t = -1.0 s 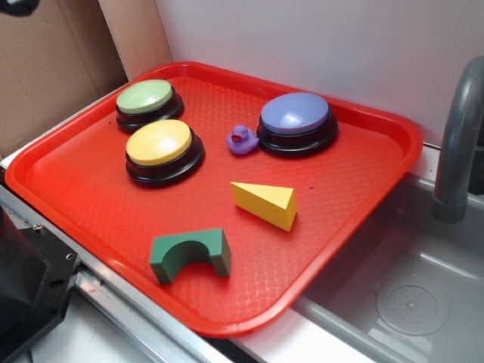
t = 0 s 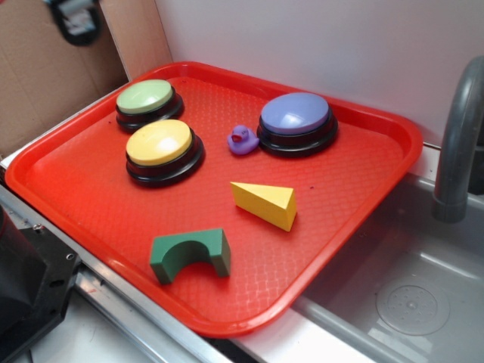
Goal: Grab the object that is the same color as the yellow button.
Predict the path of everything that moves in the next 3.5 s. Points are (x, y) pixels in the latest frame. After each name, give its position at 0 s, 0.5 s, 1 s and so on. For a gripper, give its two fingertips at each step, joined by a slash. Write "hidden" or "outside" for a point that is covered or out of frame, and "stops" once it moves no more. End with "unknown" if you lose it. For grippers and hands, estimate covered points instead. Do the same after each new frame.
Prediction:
yellow wedge block: (267, 204) (267, 204) (267, 204) (267, 204) (269, 202) (267, 194) (245, 160) (195, 98)
robot's right gripper: (83, 18)/(100, 42) (185, 65)/(179, 96) (253, 118)/(231, 155) (281, 156)/(248, 197) (288, 185)/(254, 223) (279, 194)/(261, 216) (250, 162)/(241, 181) (197, 111)/(199, 128)

